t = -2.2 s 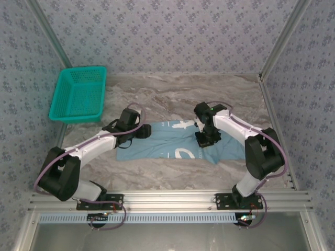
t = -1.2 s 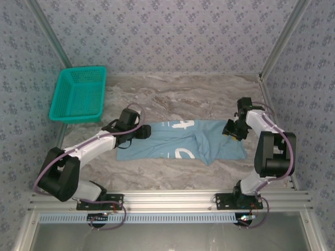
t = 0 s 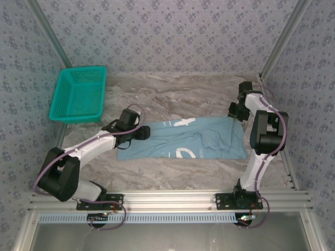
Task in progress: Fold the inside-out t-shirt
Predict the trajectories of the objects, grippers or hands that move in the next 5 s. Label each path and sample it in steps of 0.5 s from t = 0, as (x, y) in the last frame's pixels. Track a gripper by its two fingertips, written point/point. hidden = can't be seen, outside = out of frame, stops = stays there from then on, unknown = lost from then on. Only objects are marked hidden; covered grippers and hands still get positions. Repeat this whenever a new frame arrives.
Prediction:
light blue t-shirt: (185, 139) (185, 139) (187, 139) (185, 139) (184, 139) (184, 139) (183, 139) (179, 139) (185, 138) (195, 138) (206, 138)
robot's left gripper: (136, 131)/(147, 131) (127, 128)/(138, 126) (123, 131)/(134, 128) (119, 126)/(131, 123) (132, 129)/(142, 125) (133, 128)/(143, 125) (132, 129)/(143, 126) (131, 130)/(142, 127) (127, 134)/(137, 130) (146, 135)/(156, 133) (154, 134)/(165, 132)
robot's right gripper: (232, 117)/(236, 119) (220, 127)/(227, 129) (226, 135)/(232, 137) (229, 127)/(241, 132) (226, 129)/(242, 136) (226, 131)/(239, 135) (222, 133)/(230, 135) (219, 134)/(220, 134) (229, 134)/(230, 134) (252, 120)/(252, 120) (242, 117)/(242, 117)

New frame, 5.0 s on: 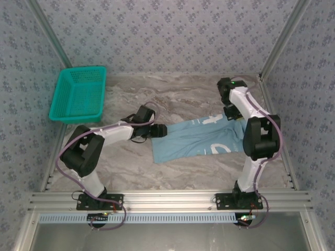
light blue t-shirt: (206, 138) (192, 140) (189, 141) (185, 141) (180, 142) (176, 143) (170, 144) (170, 143) (170, 143) (167, 141) (167, 139)
robot's left gripper: (154, 133)/(165, 132) (138, 129)/(148, 126) (149, 141)/(155, 140) (151, 139)/(157, 138) (150, 139)/(156, 138) (148, 139)/(156, 137) (133, 137)/(144, 134) (144, 126)/(156, 124) (150, 126)/(158, 126) (150, 121)/(150, 121) (150, 118)/(150, 118)
robot's right gripper: (241, 117)/(242, 117) (205, 119)/(206, 118) (201, 121)/(202, 121) (192, 122)/(192, 121) (175, 132)/(175, 131) (162, 137)/(164, 136) (159, 136)/(165, 134) (176, 141)/(185, 141) (175, 141)/(180, 141) (170, 138)/(170, 138) (171, 136)/(178, 135)

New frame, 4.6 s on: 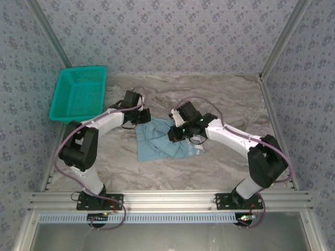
light blue t-shirt: (167, 140) (166, 139) (166, 139) (166, 139) (162, 136) (159, 133) (161, 133) (165, 133) (169, 134) (168, 143) (169, 144)
robot's left gripper: (149, 119)/(149, 119) (150, 118)/(150, 118) (150, 119)/(150, 119) (149, 119)/(149, 119) (145, 113)/(145, 113) (141, 115)/(141, 115) (139, 102)/(143, 101) (131, 112)/(141, 110) (142, 136)/(151, 133) (135, 125)/(145, 122) (135, 129)/(145, 129)
robot's right gripper: (169, 137)/(170, 137) (169, 135)/(177, 134) (167, 139)/(169, 138) (160, 138)/(160, 138) (142, 145)/(143, 145) (145, 137)/(152, 133) (171, 129)/(178, 129) (167, 121)/(175, 120) (181, 126)/(188, 126) (174, 137)/(183, 135) (169, 119)/(177, 113)

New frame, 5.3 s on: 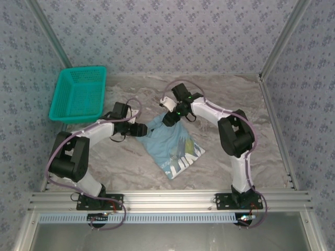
light blue t-shirt: (170, 144) (171, 142) (172, 141) (173, 138) (173, 132) (173, 133) (171, 139) (171, 140) (170, 140) (169, 140) (169, 136)
robot's left gripper: (138, 131)/(146, 132) (139, 131)/(145, 132) (145, 127)/(146, 127) (145, 116)/(147, 116) (135, 106)/(145, 104) (153, 118)/(161, 117) (155, 120)/(163, 119) (143, 113)/(152, 111) (150, 120)/(157, 118) (154, 121)/(158, 120) (155, 121)/(155, 121)
robot's right gripper: (165, 122)/(171, 115) (167, 121)/(168, 120) (170, 114)/(170, 114) (173, 102)/(176, 100) (178, 107)/(187, 103) (177, 118)/(181, 117) (178, 133)/(185, 133) (188, 117)/(199, 117) (183, 120)/(191, 121) (178, 119)/(183, 120) (174, 117)/(175, 117)

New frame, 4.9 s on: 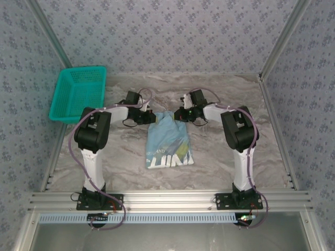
light blue t-shirt: (169, 141) (169, 118) (166, 84) (171, 129) (170, 126) (170, 124) (169, 122) (171, 120) (173, 119) (193, 112) (220, 101)
robot's left gripper: (156, 121)/(156, 121) (152, 99)/(152, 99) (151, 82)/(151, 82) (157, 126)/(157, 126) (153, 116)/(153, 116) (146, 120)/(151, 119) (147, 116)/(156, 115) (146, 120)/(155, 118) (142, 117)/(152, 115) (130, 119)/(141, 116) (128, 120)/(139, 117)
robot's right gripper: (174, 118)/(174, 118) (180, 94)/(180, 94) (182, 78)/(183, 78) (184, 123)/(184, 122) (178, 107)/(178, 107) (177, 107)/(182, 107) (173, 102)/(180, 101) (177, 110)/(182, 111) (169, 115)/(176, 115) (181, 115)/(190, 114) (213, 101)/(222, 101)

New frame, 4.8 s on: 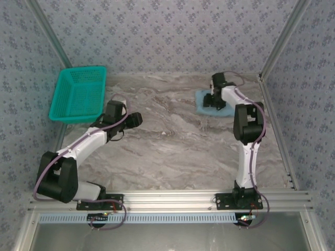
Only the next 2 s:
light blue t-shirt: (218, 103) (223, 99) stops
robot's left gripper: (129, 121)/(140, 118) (126, 121)/(137, 118) (95, 124)/(113, 118) (91, 124)/(109, 121) (93, 121)/(110, 119)
robot's right gripper: (206, 105)/(215, 106) (211, 101)/(221, 99) (214, 114)/(233, 113) (224, 121)/(242, 123) (226, 119)/(245, 122)

